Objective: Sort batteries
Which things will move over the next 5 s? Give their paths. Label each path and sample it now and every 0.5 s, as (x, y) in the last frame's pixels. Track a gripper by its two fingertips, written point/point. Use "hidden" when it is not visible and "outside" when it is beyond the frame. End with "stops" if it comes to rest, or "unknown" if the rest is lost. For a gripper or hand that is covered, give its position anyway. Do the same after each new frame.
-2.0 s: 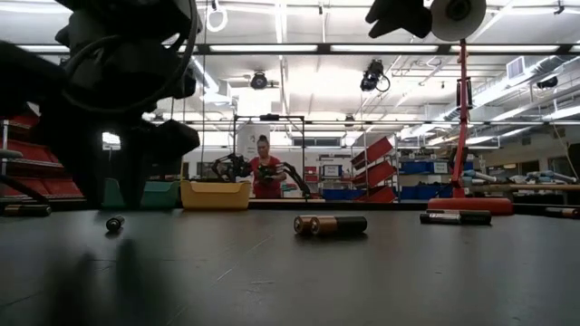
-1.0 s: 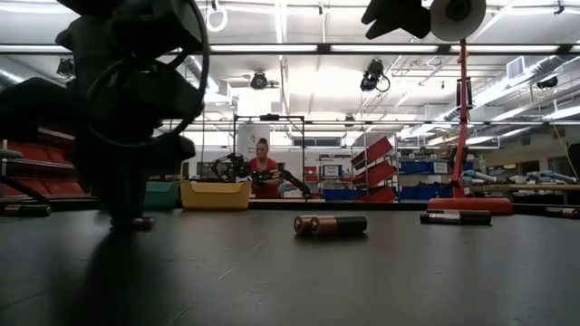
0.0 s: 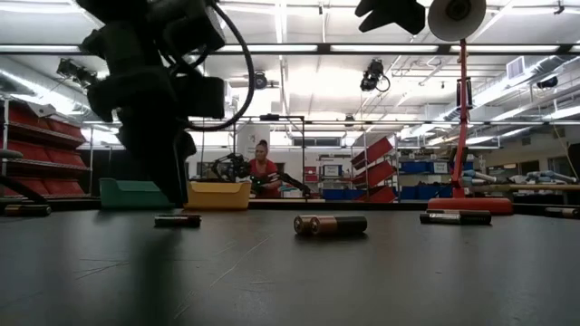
small black and copper battery: (178, 221) (181, 221) (175, 207) (165, 190) (156, 173) (140, 177) hidden hidden hidden hidden hidden
left gripper: (179, 206)/(185, 204) (175, 223)/(181, 220) (167, 212)/(174, 209) (159, 193)/(166, 191) (150, 175)/(159, 174) (131, 181)/(144, 180) (133, 178)/(150, 177) (149, 168)/(157, 167) outside outside outside
right gripper: (360, 30)/(356, 14) (363, 34)/(359, 17) (360, 28)/(356, 15) (355, 20)/(352, 11) (351, 12)/(348, 7) (352, 9)/(349, 5) (351, 11)/(347, 3) (348, 16)/(344, 1) (345, 15)/(341, 1) stops

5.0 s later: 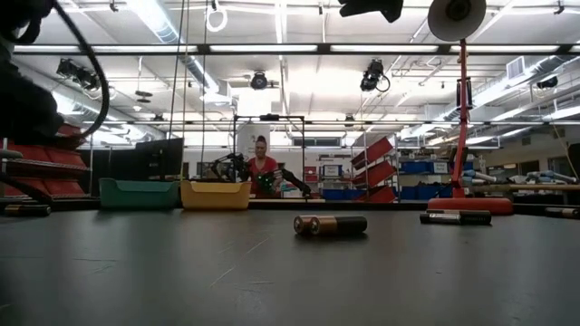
small black and silver battery: hidden hidden hidden hidden (124, 179) (138, 185) (161, 195) (185, 204) (194, 208) stops
left gripper: outside outside outside outside (121, 180)/(131, 177) (133, 182)/(144, 180) (155, 186)/(166, 184) (176, 189)/(188, 188) (181, 197)/(193, 197) (179, 208)/(193, 209) (185, 210)/(193, 210)
right gripper: (341, 14)/(339, 1) (341, 13)/(340, 0) (341, 13)/(340, 0) (340, 12)/(340, 0) outside outside outside outside (343, 2)/(342, 0) stops

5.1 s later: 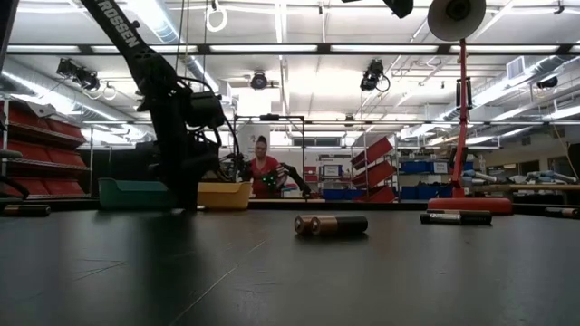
left gripper: (187, 210)/(193, 210) (186, 199)/(190, 199) (179, 179)/(185, 179) (177, 203)/(197, 202) (179, 205)/(206, 203) (183, 206)/(211, 204) (185, 210)/(213, 208) (188, 210)/(208, 209) (189, 210)/(196, 210) (192, 204)/(197, 204) (195, 187)/(202, 187)
right gripper: (343, 2)/(342, 0) (343, 2)/(342, 0) (342, 1)/(340, 0) outside outside (338, 8)/(336, 4) stops

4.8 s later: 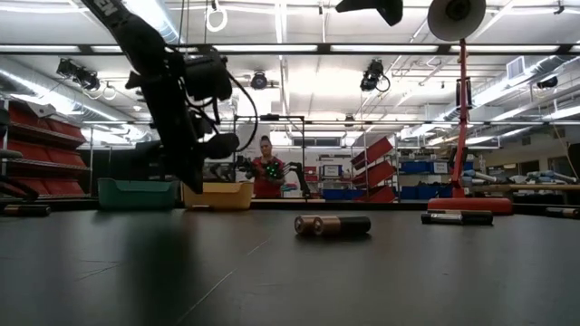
small black and silver battery: (201, 207) (201, 207) (201, 207) (201, 207) (201, 207) (203, 208) (218, 209) (234, 209) (249, 209) (275, 210) (300, 210)
left gripper: (197, 194)/(201, 194) (192, 177)/(203, 176) (201, 181)/(207, 180) (201, 188)/(206, 187) (198, 205)/(201, 203) (201, 209)/(205, 207) (221, 194)/(226, 191) (240, 180)/(247, 175) (259, 165)/(268, 159) (239, 141)/(248, 134) (220, 116)/(227, 108)
right gripper: (338, 12)/(335, 8) (338, 13)/(335, 8) (344, 20)/(340, 7) (346, 23)/(342, 6) (344, 22)/(340, 6) (343, 21)/(339, 5) (349, 44)/(344, 30) (355, 67)/(349, 54) (361, 90)/(354, 78) (337, 138)/(332, 130) (314, 187)/(310, 182)

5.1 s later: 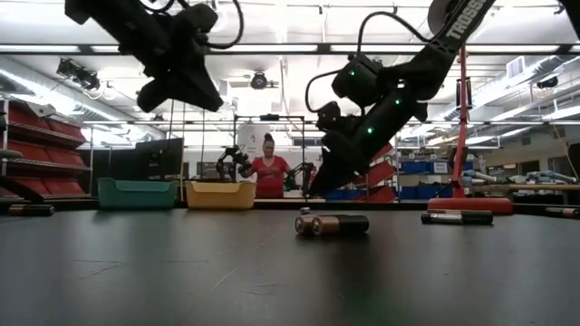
small black and silver battery: (305, 210) (332, 211) (358, 211) (379, 212) (394, 214) (409, 215) (411, 205) (395, 180) (353, 117) (304, 45) (301, 43)
left gripper: (216, 111)/(223, 103) (213, 113)/(220, 105) (209, 115)/(217, 107) (208, 116)/(216, 108) (210, 115)/(217, 107) (211, 114)/(219, 106) (215, 110)/(222, 102) (223, 103)/(230, 94) (250, 86)/(258, 70) (289, 58)/(299, 36) (298, 45)/(307, 27)
right gripper: (309, 197)/(305, 193) (341, 187)/(335, 182) (374, 178)/(365, 171) (397, 179)/(387, 172) (407, 194)/(398, 188) (416, 208)/(409, 205) (415, 207)/(409, 205) (398, 182)/(391, 180) (356, 122)/(350, 117) (309, 55)/(304, 47) (306, 52)/(301, 44)

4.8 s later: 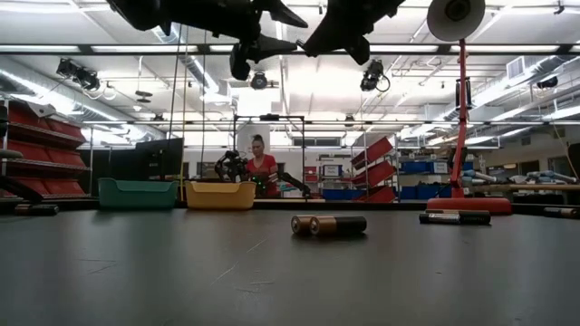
small black and silver battery: (304, 45) (298, 40) (298, 56) (210, 143) hidden hidden hidden hidden hidden hidden hidden
left gripper: (297, 47)/(308, 26) (299, 41)/(306, 29) (298, 53)/(304, 48) (208, 140)/(215, 138) (171, 159)/(183, 157) (136, 168)/(152, 167) (119, 120)/(124, 119) outside outside outside outside
right gripper: (309, 55)/(304, 47) (302, 47)/(297, 39) (304, 53)/(299, 40) (335, 58)/(328, 44) (336, 49)/(329, 34) (337, 43)/(331, 28) (343, 58)/(338, 45) (339, 56)/(335, 43) (335, 54)/(331, 40) stops

